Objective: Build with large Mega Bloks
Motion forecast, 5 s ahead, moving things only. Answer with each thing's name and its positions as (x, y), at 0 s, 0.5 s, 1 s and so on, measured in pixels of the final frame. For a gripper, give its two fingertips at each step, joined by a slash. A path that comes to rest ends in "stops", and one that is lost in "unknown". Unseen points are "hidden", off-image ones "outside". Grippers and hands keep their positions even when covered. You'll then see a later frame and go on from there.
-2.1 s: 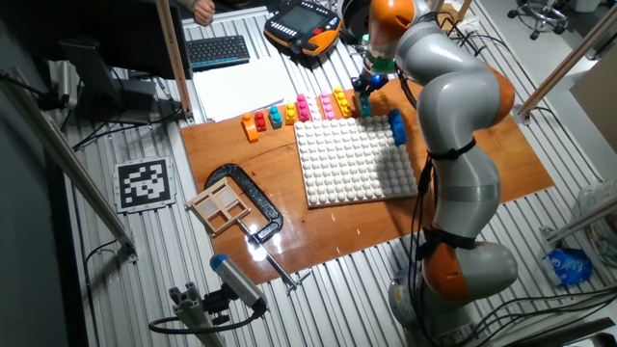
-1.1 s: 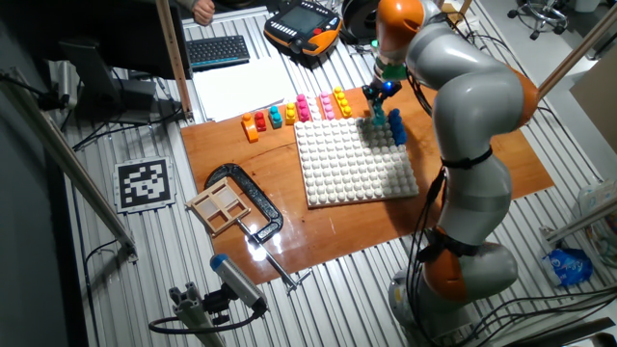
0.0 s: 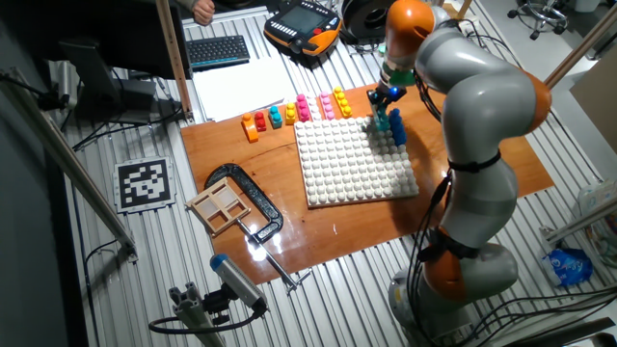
long teal block: (381, 116) (384, 123) (384, 131) (384, 132) (383, 132) (382, 132) (381, 131) (379, 130) (377, 129) (374, 126) (372, 127)
gripper: (376, 109)/(382, 108) (380, 117)/(386, 116) (381, 123)/(387, 122) (381, 125)/(387, 124) (380, 125)/(386, 125) (379, 126)/(385, 126) (378, 128)/(384, 128) (377, 129)/(383, 128) (373, 125)/(379, 124) (370, 122)/(376, 122) (364, 126)/(376, 125)

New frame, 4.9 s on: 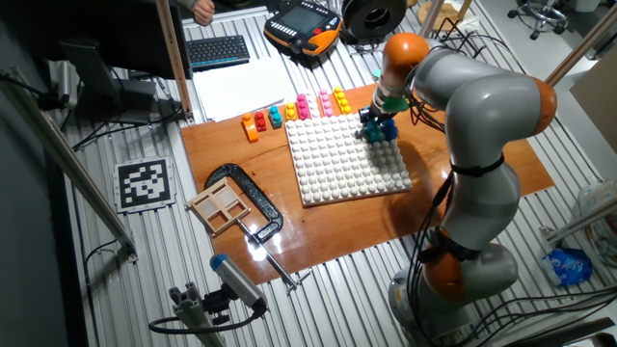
gripper: (365, 126)/(376, 125) (363, 122)/(380, 120) (364, 114)/(377, 113) (368, 113)/(374, 112) (371, 113)/(371, 113) (370, 111)/(370, 111) (365, 103)/(365, 103) (365, 99)/(365, 99) (365, 98)/(365, 98) (356, 95)/(356, 95) (344, 97)/(347, 96)

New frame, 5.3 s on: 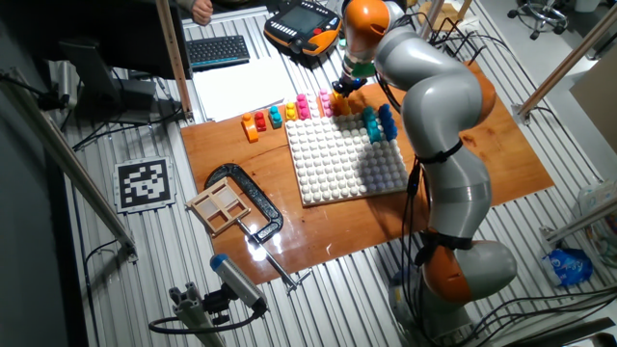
long yellow block: (342, 100) (342, 100) (342, 100) (342, 100) (342, 101) (342, 101) (342, 100) (345, 100) (348, 103) (350, 111) (351, 112)

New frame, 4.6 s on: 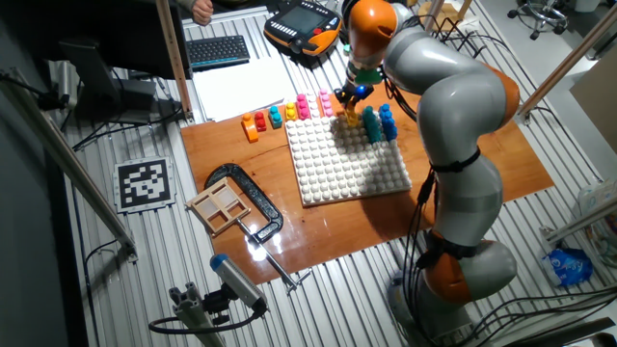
long yellow block: (350, 113) (351, 113) (354, 117) (356, 122) (356, 127) stops
gripper: (346, 107)/(352, 106) (346, 107)/(352, 106) (351, 112)/(357, 111) (352, 119)/(359, 118) (353, 123)/(360, 122) (353, 125)/(360, 124) (353, 126)/(359, 125) stops

